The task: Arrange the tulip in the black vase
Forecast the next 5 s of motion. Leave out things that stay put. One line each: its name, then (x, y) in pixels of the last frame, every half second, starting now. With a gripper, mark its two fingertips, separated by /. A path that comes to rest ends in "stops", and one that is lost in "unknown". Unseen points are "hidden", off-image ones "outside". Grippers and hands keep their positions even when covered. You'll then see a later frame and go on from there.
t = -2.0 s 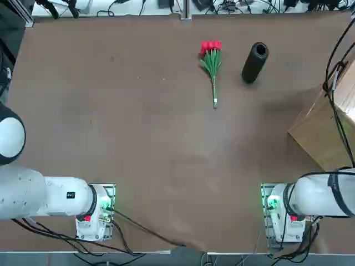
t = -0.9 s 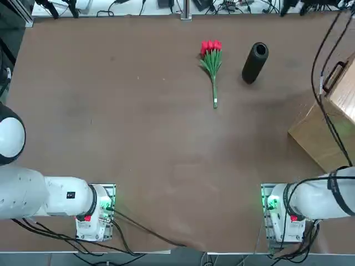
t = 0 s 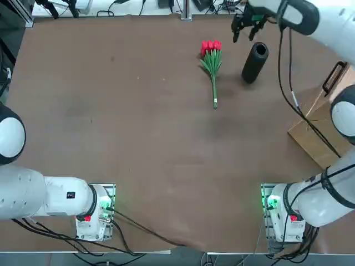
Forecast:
red tulip bouquet: (212, 66) (212, 66) (212, 66) (212, 66) (212, 66) (212, 66) (212, 66) (212, 66) (212, 65) (214, 54) (227, 39)
right gripper: (235, 42)/(251, 40) (219, 56)/(233, 57) (211, 66)/(225, 69) (210, 73)/(223, 75) (210, 77)/(222, 80) (209, 81)/(221, 84) (210, 83)/(219, 85) (210, 84)/(218, 85) (210, 83)/(214, 84) (210, 73)/(214, 73) (223, 57)/(228, 58)

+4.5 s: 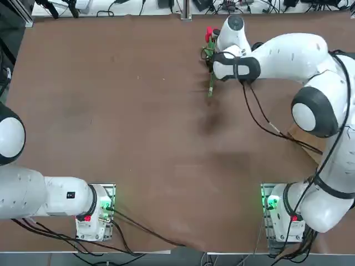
red tulip bouquet: (214, 54) (227, 39) (240, 23) (254, 13) (264, 9) (272, 8) (279, 7) (284, 7) stops
right gripper: (210, 73)/(214, 73) (223, 57)/(228, 58) (236, 42)/(241, 42) (247, 29)/(252, 30) (257, 23)/(262, 24) (264, 20)/(268, 22) (271, 18)/(274, 20) (274, 16)/(277, 20) stops

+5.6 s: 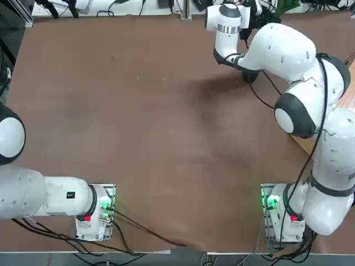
red tulip bouquet: (285, 8) (285, 9) (284, 11) (282, 14) (279, 18) (276, 23) (273, 30) (270, 38) (264, 42) stops
right gripper: (274, 18)/(276, 23) (274, 19)/(276, 23) (273, 22)/(275, 26) (271, 27)/(272, 31) (268, 31)/(270, 35) (266, 35)/(267, 40) (264, 37)/(265, 46) (256, 33)/(256, 48) (242, 28)/(240, 44) (244, 22)/(242, 39) outside

